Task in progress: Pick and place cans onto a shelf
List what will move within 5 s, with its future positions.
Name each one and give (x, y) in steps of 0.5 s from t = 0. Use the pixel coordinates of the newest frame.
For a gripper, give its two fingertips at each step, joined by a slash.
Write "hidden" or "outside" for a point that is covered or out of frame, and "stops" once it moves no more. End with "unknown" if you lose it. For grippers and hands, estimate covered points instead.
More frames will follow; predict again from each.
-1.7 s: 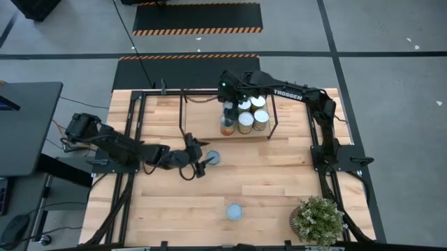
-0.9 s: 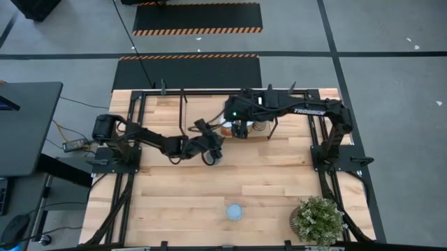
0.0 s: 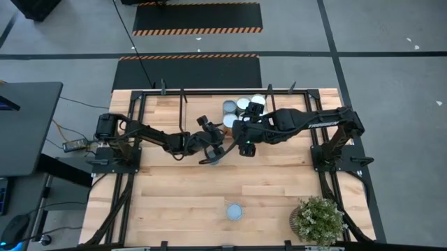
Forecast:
robot's left gripper: (222, 124)/(226, 132) (218, 124)/(221, 130) (214, 130)/(216, 137) (214, 117)/(218, 127) (212, 115)/(214, 124) (214, 117)/(215, 125) (216, 112)/(217, 119) (224, 100)/(226, 105) (226, 101)/(227, 107) (223, 99)/(224, 106) (213, 116)/(212, 122)
robot's right gripper: (237, 137)/(242, 116) (238, 138)/(242, 117) (241, 150)/(245, 130) (244, 154)/(249, 135) (242, 154)/(247, 135) (240, 168)/(237, 148) (235, 169)/(234, 149) (236, 163)/(237, 143) (237, 162)/(239, 142) (237, 162)/(239, 142) (234, 178)/(232, 157)

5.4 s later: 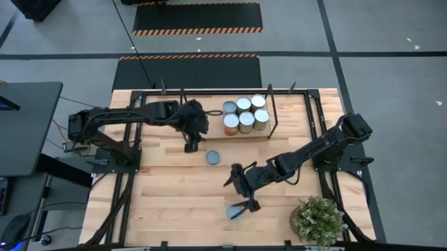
can with pale blue lid: (234, 212) (234, 212) (234, 212) (233, 211) (230, 205) (220, 176) (209, 144) (208, 131) (210, 126) stops
robot's left gripper: (206, 134)/(206, 140) (202, 143)/(201, 149) (202, 145)/(202, 152) (202, 145)/(202, 152) (201, 145)/(201, 152) (199, 151)/(199, 158) (193, 166)/(192, 174) (188, 166)/(187, 173) (184, 163)/(184, 170) stops
robot's right gripper: (232, 205)/(224, 185) (235, 224)/(223, 206) (238, 223)/(227, 204) (236, 220)/(227, 203) (233, 216)/(226, 201) (220, 187)/(217, 172) (209, 151)/(208, 136) (207, 131)/(209, 117) (209, 132)/(211, 119) (211, 131)/(214, 115) (206, 129)/(209, 112)

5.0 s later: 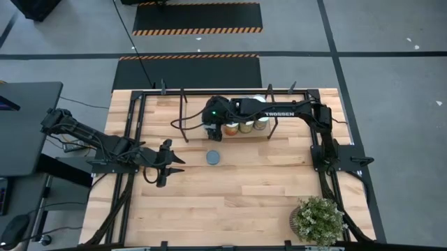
robot's right gripper: (206, 129)/(209, 112) (200, 126)/(202, 110) (203, 125)/(207, 109) (203, 132)/(204, 115) (210, 167)/(206, 150) (210, 165)/(207, 149) (214, 166)/(210, 150) (215, 163)/(212, 150) (201, 147)/(200, 133) (194, 141)/(194, 126) (196, 140)/(196, 126)

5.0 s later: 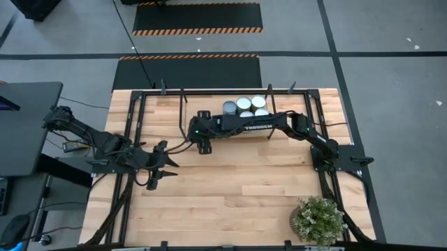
robot's left gripper: (179, 166)/(177, 174) (179, 166)/(178, 174) (179, 166)/(178, 174) (178, 163)/(176, 171) (177, 158)/(176, 166) (180, 154)/(180, 161) (174, 136)/(174, 137) (171, 136)/(171, 136) (169, 133)/(169, 133) (171, 138)/(171, 138) (171, 138)/(171, 139)
robot's right gripper: (196, 140)/(196, 126) (201, 138)/(201, 124) (201, 135)/(201, 120) (203, 141)/(203, 124) (218, 160)/(219, 142) (237, 163)/(239, 146) (257, 151)/(260, 135) (268, 145)/(271, 130) (274, 144)/(276, 129) (277, 145)/(279, 129) (277, 139)/(280, 126)

